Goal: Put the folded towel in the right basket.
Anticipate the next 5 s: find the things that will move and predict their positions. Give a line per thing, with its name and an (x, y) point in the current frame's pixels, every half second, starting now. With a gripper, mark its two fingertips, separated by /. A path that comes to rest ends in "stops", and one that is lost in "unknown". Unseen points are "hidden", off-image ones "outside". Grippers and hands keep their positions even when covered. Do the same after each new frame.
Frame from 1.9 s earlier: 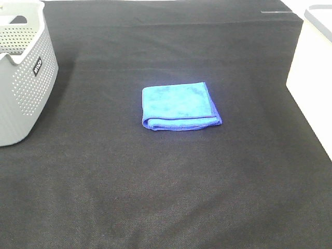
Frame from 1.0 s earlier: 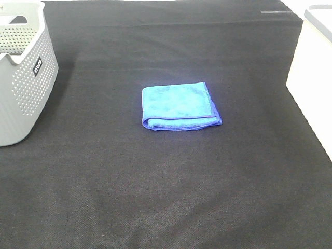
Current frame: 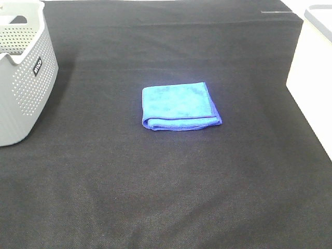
folded blue towel: (180, 106) (180, 106) (180, 106) (180, 106) (180, 106) (180, 106) (180, 106) (180, 106) (180, 106) (177, 107) (173, 108)
black robot gripper: outside outside outside outside outside outside (210, 32)/(250, 47) (198, 74)/(232, 88) (195, 89)/(225, 103) (172, 96)/(202, 107) (168, 104)/(182, 108)

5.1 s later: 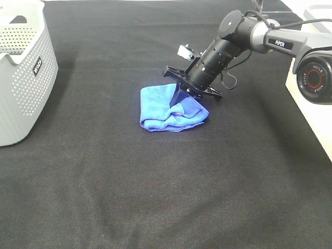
folded blue towel: (172, 108) (186, 96) (281, 3) hidden hidden hidden hidden hidden hidden hidden hidden
black robot gripper: (171, 106)/(178, 108) (178, 94)/(183, 96) outside outside outside outside outside outside outside outside outside

